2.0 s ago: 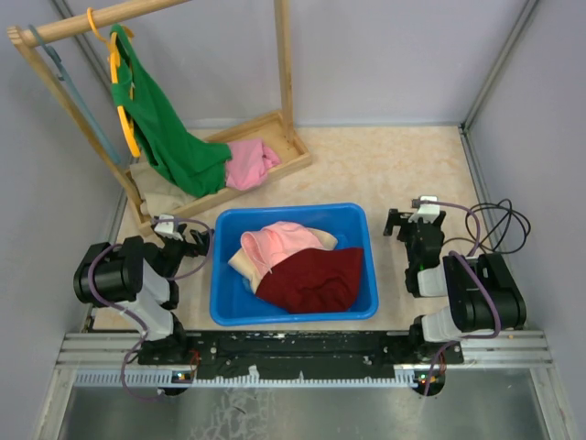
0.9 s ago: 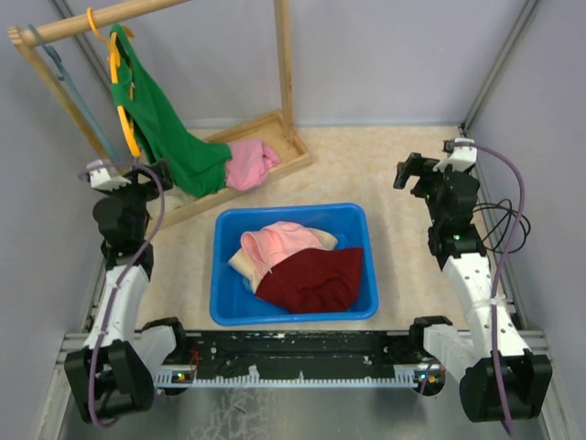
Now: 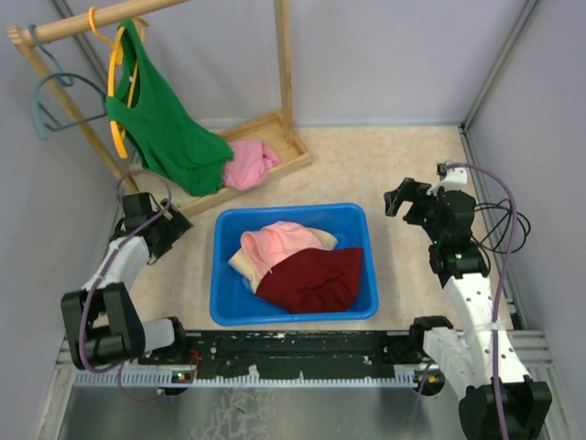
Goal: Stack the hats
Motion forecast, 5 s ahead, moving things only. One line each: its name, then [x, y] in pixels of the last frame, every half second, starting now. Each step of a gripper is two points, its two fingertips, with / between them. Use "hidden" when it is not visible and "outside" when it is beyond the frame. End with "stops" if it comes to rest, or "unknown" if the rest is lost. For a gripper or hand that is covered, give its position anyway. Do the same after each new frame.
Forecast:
wooden clothes rack: [167, 115] [167, 114] [167, 112] [172, 106] [186, 106] [192, 108] stops
green tank top on orange hangers: [166, 127] [164, 127] [165, 126] [160, 110] [159, 96] stops
blue plastic bin: [293, 265] [293, 265] [293, 265] [293, 265] [293, 265] [293, 265] [293, 265] [294, 265] [301, 260] [324, 233] [326, 231]
dark red bucket hat: [314, 280] [314, 280] [314, 280] [314, 280] [314, 280] [314, 280] [314, 280] [315, 280] [321, 275] [343, 250] [345, 247]
pink bucket hat: [283, 252] [283, 252] [283, 252] [283, 252] [283, 252] [283, 252] [283, 252] [283, 252] [291, 247] [316, 222] [318, 220]
beige hat: [279, 259] [279, 259] [279, 259] [279, 259] [279, 259] [279, 259] [279, 259] [280, 259] [287, 255] [310, 229] [312, 227]
robot's left gripper: [173, 244]/[191, 225] [181, 240]/[190, 229] [177, 228]/[178, 227] [169, 207]/[170, 206] [164, 186]/[165, 185] [157, 176]/[159, 174] [161, 181]/[179, 163] [164, 178]/[183, 163] [179, 189]/[194, 172] [193, 223]/[207, 207] [213, 247]/[228, 233]
robot's right gripper: [387, 193]/[418, 198] [388, 199]/[418, 203] [383, 202]/[412, 207] [380, 202]/[409, 207] [378, 204]/[407, 209] [360, 216]/[388, 217] [358, 229]/[386, 230] [353, 223]/[368, 223] [368, 222]/[373, 222] [394, 194]/[401, 194] [397, 191]/[407, 192]

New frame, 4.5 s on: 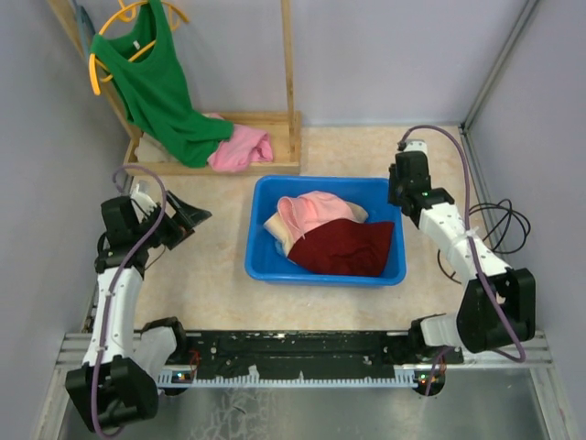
blue plastic bin: [326, 231] [326, 231] [349, 226] [356, 218] [359, 212] [362, 201] [362, 179] [363, 156] [363, 139] stops
dark red bucket hat: [345, 247] [345, 247] [368, 242] [373, 234] [376, 226] [377, 214] [378, 190] [378, 166] [378, 148] stops
pink bucket hat: [318, 220] [318, 220] [339, 215] [345, 207] [347, 201] [349, 190] [352, 168] [356, 146] [359, 129] stops
beige hat: [312, 227] [312, 227] [334, 222] [339, 215] [341, 209] [343, 199] [346, 177] [349, 154] [351, 137] stops
robot's left gripper: [195, 229]/[209, 213] [217, 249]/[232, 236] [253, 249]/[271, 238] [272, 242]/[291, 232] [257, 234]/[279, 224] [243, 230]/[267, 221] [256, 234]/[279, 227] [251, 224]/[275, 216] [248, 224]/[271, 218] [264, 226]/[283, 228] [285, 210]/[302, 211]
robot's right gripper: [394, 193]/[403, 194] [393, 190]/[404, 191] [342, 256]/[353, 254] [346, 286]/[354, 285] [347, 294]/[356, 294] [359, 262]/[368, 264] [342, 240]/[351, 241] [348, 201]/[357, 203] [353, 179]/[363, 181] [362, 185]/[383, 189] [412, 161]/[451, 177]

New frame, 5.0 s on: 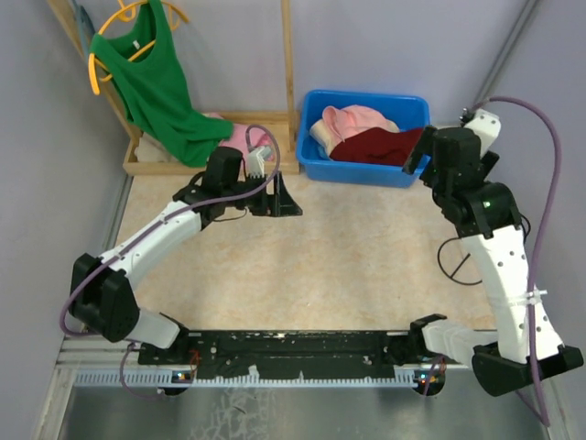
black wire hat stand: [485, 239] [485, 239] [485, 239] [485, 239] [486, 237] [487, 234] [433, 222] [359, 214] [320, 222] stops
robot's left gripper: [285, 211]/[302, 212] [288, 216]/[304, 217] [288, 230]/[303, 230] [287, 234]/[303, 235] [287, 233]/[303, 233] [287, 234]/[303, 234] [285, 233]/[301, 233] [243, 204]/[260, 196] [238, 201]/[256, 191] stops
robot's right gripper: [417, 159]/[456, 175] [475, 174]/[501, 203] [489, 193]/[509, 218] [497, 212]/[516, 237] [500, 208]/[518, 233] [495, 221]/[496, 222] [443, 207]/[444, 208] [349, 200]/[350, 200] [317, 210]/[318, 210] [314, 219]/[328, 220] [317, 209]/[337, 210]

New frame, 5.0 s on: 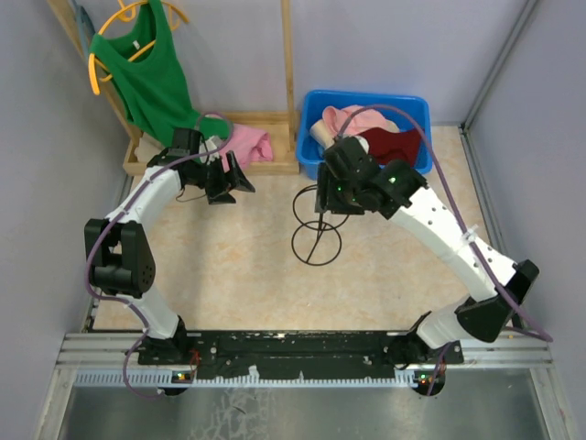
dark red bucket hat: [379, 148] [379, 148] [379, 148] [378, 148] [377, 148] [379, 148] [386, 122] [383, 113] [356, 127] [348, 141] [345, 142]
robot's left gripper: [237, 200]/[254, 190] [237, 198]/[255, 188] [236, 193]/[254, 183] [236, 192]/[254, 181] [233, 191]/[252, 179] [232, 191]/[251, 180] [232, 186]/[251, 174] [244, 178]/[263, 168] [269, 129]/[288, 131] [288, 129]/[304, 141] [309, 139]/[323, 152]
robot's right gripper: [318, 207]/[338, 207] [367, 130]/[400, 142] [378, 126]/[404, 138] [375, 147]/[400, 157] [370, 159]/[392, 167] [380, 162]/[381, 162] [390, 128]/[390, 128] [386, 115]/[386, 116] [364, 131]/[364, 131] [354, 145]/[354, 145] [349, 145]/[349, 146]

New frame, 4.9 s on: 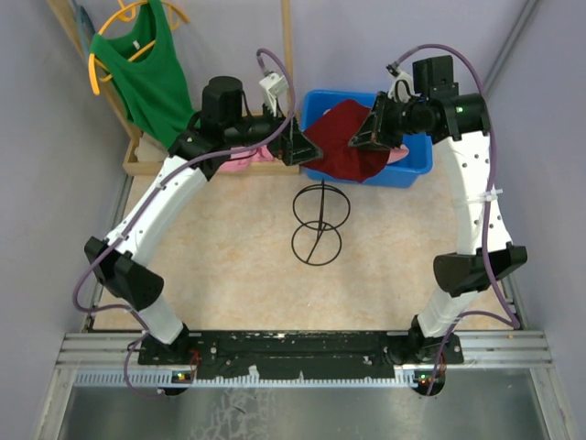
dark red bucket hat: [346, 143] [338, 140] [332, 142] [329, 138] [326, 133] [326, 130] [323, 129] [334, 137] [322, 157] [325, 160] [328, 163]
robot's left gripper: [308, 138]/[322, 152] [328, 146]/[328, 146] [335, 110]/[335, 110] [333, 106]/[333, 106] [330, 104]/[330, 104] [330, 99]/[330, 99] [324, 97]/[324, 97] [314, 121]/[314, 121] [299, 161]/[299, 161] [302, 151]/[302, 151] [303, 165]/[303, 165]
robot's right gripper: [349, 145]/[350, 146] [340, 138]/[346, 140] [359, 131]/[378, 142] [358, 141]/[373, 156] [372, 123]/[372, 143] [368, 118]/[365, 140] [361, 130]/[361, 130] [376, 108]/[376, 108] [354, 160]/[354, 160] [361, 136]/[362, 137] [362, 172]/[364, 173]

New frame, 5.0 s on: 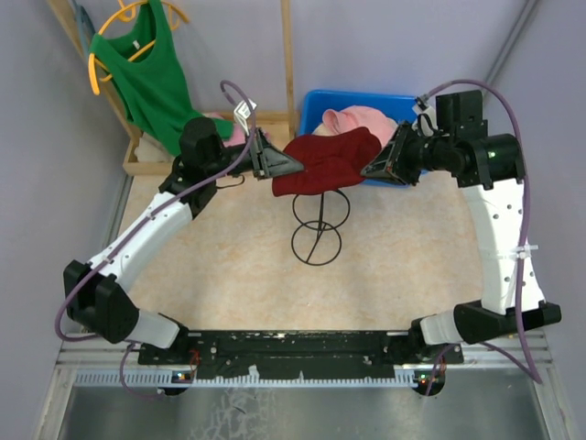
dark red bucket hat: [328, 162] [340, 181] [326, 197] [303, 203] [292, 209] stops
black wire hat stand: [320, 222] [320, 222] [320, 222] [306, 218] [299, 216] stops
robot's left gripper: [303, 166]/[303, 166] [319, 167]/[319, 167] [310, 179]/[310, 179] [276, 171]/[276, 171] [272, 193]/[272, 193] [271, 216]/[271, 216] [272, 215]/[273, 213] [260, 207]/[260, 203] [255, 208]/[254, 203] stops
robot's right gripper: [362, 173]/[364, 174] [370, 160]/[373, 162] [365, 186]/[367, 188] [348, 172]/[362, 182] [356, 193]/[368, 205] [349, 204]/[358, 216] [346, 209]/[354, 219] [343, 217]/[347, 228] [338, 211]/[341, 223] [335, 211]/[337, 223] [334, 213]/[335, 220]

